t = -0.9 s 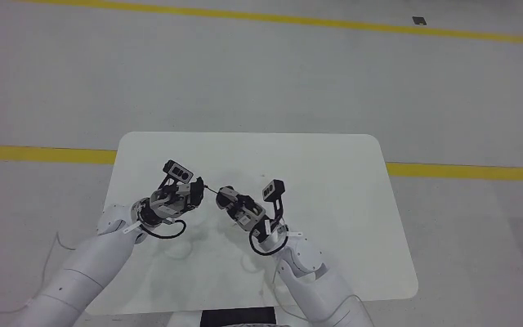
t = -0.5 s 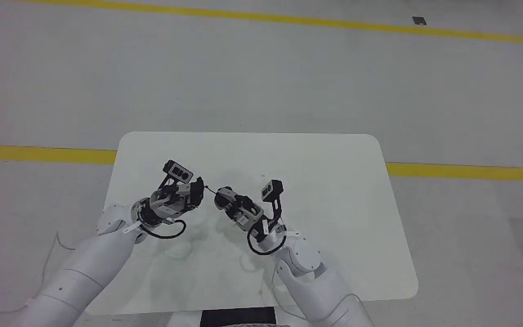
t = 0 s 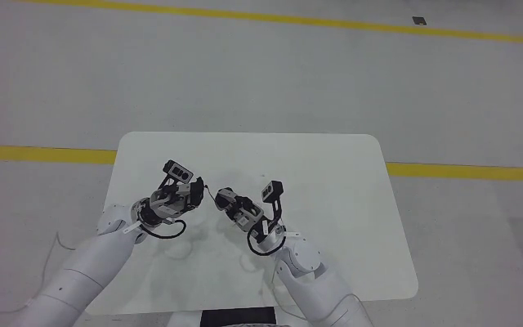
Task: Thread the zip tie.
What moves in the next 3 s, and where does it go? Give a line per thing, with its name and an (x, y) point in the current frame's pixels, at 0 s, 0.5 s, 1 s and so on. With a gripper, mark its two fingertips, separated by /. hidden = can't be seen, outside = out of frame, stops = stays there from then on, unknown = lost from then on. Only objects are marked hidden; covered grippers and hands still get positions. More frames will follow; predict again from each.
right gripper: (219, 190)/(217, 199) (224, 190)/(221, 200) (239, 185)/(233, 201) (260, 180)/(252, 196) (281, 176)/(274, 186) (286, 174)/(280, 182) (286, 174)/(280, 182)

